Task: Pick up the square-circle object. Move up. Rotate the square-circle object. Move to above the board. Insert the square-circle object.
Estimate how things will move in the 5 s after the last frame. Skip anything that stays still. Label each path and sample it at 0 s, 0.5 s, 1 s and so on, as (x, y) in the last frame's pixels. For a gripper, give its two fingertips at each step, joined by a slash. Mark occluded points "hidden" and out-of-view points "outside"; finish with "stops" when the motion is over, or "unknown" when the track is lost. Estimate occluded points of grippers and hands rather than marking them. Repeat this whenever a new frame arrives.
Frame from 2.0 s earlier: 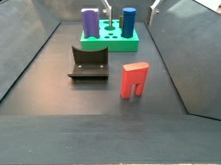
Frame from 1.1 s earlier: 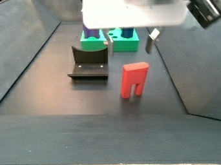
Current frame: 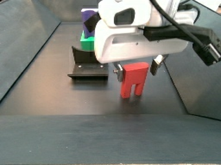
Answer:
red two-pronged square-circle block: (134, 79) (135, 79) (136, 79) (135, 76) (136, 64) (139, 38) (141, 11) (143, 4) (145, 1) stops
gripper: (122, 80)/(150, 74) (127, 82)/(144, 78) (130, 81)/(143, 78) (130, 80)/(143, 78) (130, 70)/(144, 67) (133, 48)/(147, 46) (136, 14)/(149, 13) outside outside outside outside/(152, 0)

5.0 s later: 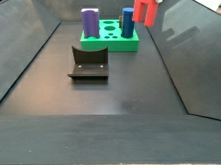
red two-pronged square-circle block: (146, 1) (146, 2) (146, 2) (146, 2) (146, 2) (146, 2) (146, 2) (146, 2) (144, 21) (141, 40) (138, 51)
gripper: outside/(152, 0) outside/(149, 0) outside/(147, 0) outside outside outside outside outside (149, 21)/(136, 22) (145, 40)/(133, 40) (142, 53)/(132, 53)

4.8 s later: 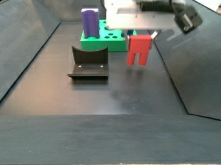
red two-pronged square-circle block: (139, 49) (137, 55) stops
gripper: (143, 49)/(132, 49) (148, 52)/(124, 52) (153, 36)/(126, 36) (153, 33)/(128, 36) (150, 32)/(130, 38) (146, 30)/(134, 40) (142, 29)/(139, 41) (138, 29)/(144, 42) (133, 30)/(149, 41) (130, 31)/(152, 40) (128, 32)/(154, 38)

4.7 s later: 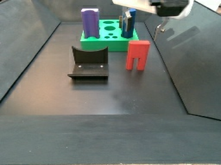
red two-pronged square-circle block: (137, 55) (137, 55) (137, 55) (138, 55) (139, 54) (142, 45) (149, 27) (155, 5) (160, 0) hidden hidden
gripper: (129, 31)/(153, 39) (127, 33)/(155, 37) (127, 35)/(154, 36) (127, 44)/(153, 44) (131, 55)/(146, 55) (135, 47)/(147, 47) (141, 28)/(154, 28) (147, 4)/(162, 5) outside outside outside

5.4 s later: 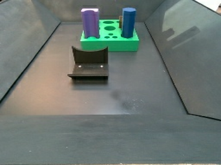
red two-pronged square-circle block: hidden hidden hidden hidden (127, 0) (127, 1) (128, 3) (126, 7) (124, 9) (125, 11) (122, 14)
gripper: outside outside outside outside outside outside (123, 2)/(131, 2) (122, 5)/(129, 5) (119, 10)/(127, 10) (121, 10)/(129, 10) (118, 13)/(126, 13)

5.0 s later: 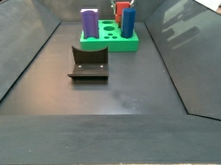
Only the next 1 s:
red two-pronged square-circle block: (122, 14) (123, 16) (123, 18)
gripper: (118, 13)/(126, 13) (118, 16)/(126, 16) (119, 18)/(127, 18)

